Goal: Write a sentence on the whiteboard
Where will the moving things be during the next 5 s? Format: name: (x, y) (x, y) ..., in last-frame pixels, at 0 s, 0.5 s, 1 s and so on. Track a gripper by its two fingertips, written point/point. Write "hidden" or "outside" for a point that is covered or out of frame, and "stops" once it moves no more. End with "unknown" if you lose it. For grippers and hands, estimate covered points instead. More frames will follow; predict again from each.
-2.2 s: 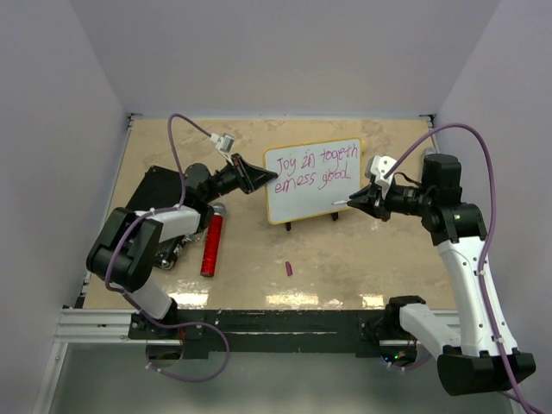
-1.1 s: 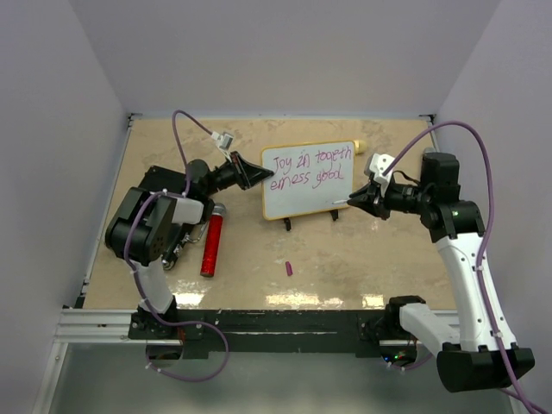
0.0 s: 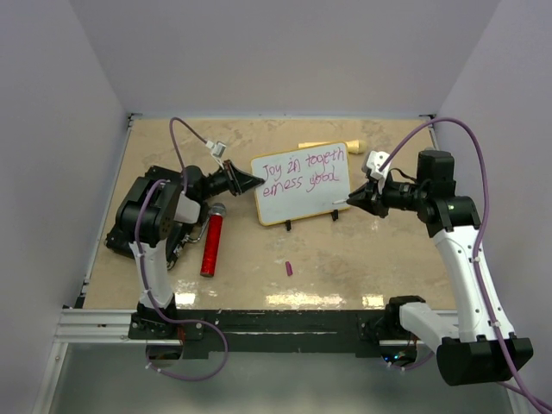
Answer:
magenta marker cap: (289, 268) (289, 268) (289, 268) (289, 268) (289, 268) hidden hidden hidden hidden (273, 266) (272, 265)
robot's left gripper: (263, 182)/(263, 182) (257, 184)/(262, 189) (238, 157)/(252, 166) (217, 163)/(239, 165) (257, 226)/(278, 226) (272, 269)/(292, 266) (283, 270)/(295, 269) (283, 269)/(291, 269) (279, 265)/(284, 266) (269, 262)/(276, 265) (270, 264)/(275, 265)

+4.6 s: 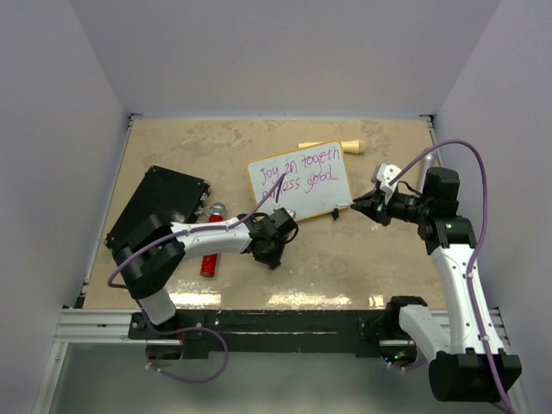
white marker pen: (356, 204) (356, 204) (355, 204) (355, 204) (353, 207) (345, 214) (332, 222) (325, 225) (323, 226) stops
magenta marker cap: (273, 266) (272, 265) (272, 264) (272, 261) hidden (288, 245) (294, 242) (298, 241) stops
robot's left gripper: (270, 263)/(276, 265) (271, 264)/(274, 265) (270, 260)/(276, 264) (273, 259)/(273, 259) (272, 247)/(272, 247) (283, 245)/(283, 246) (293, 241)/(294, 241) (298, 240)/(298, 240) stops
robot's right gripper: (353, 203)/(354, 200) (353, 203)/(354, 200) (353, 203)/(354, 200) (352, 203)/(354, 201) (350, 205)/(351, 203) (343, 214)/(344, 212) (329, 224)/(329, 222) (322, 226)/(322, 223) stops

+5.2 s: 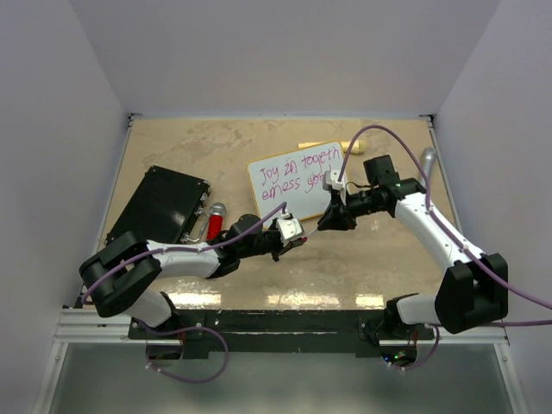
white marker pen: (320, 227) (320, 226) (322, 225) (322, 222) (322, 219) (322, 218) (326, 220) (351, 220) (368, 238) stops
magenta marker cap: (302, 241) (303, 239) (306, 236) (307, 233) (307, 229) (307, 227) (314, 230) (339, 225) (350, 234) stops
robot's left gripper: (301, 240)/(301, 241) (304, 239)/(304, 239) (308, 235)/(308, 236) (308, 232)/(309, 233) (309, 229)/(309, 230) (308, 228)/(309, 228) (292, 201)/(307, 230) (242, 194)/(268, 206) (230, 201)/(257, 210) (206, 178)/(228, 176) (190, 147)/(217, 150)
robot's right gripper: (318, 227)/(318, 224) (317, 228)/(317, 225) (316, 227)/(316, 225) (316, 224)/(316, 222) (315, 222)/(315, 219) (315, 220)/(315, 218) (323, 222)/(323, 220) (346, 217)/(348, 213) (362, 219)/(367, 211) (380, 196)/(390, 185) (406, 141)/(444, 131)

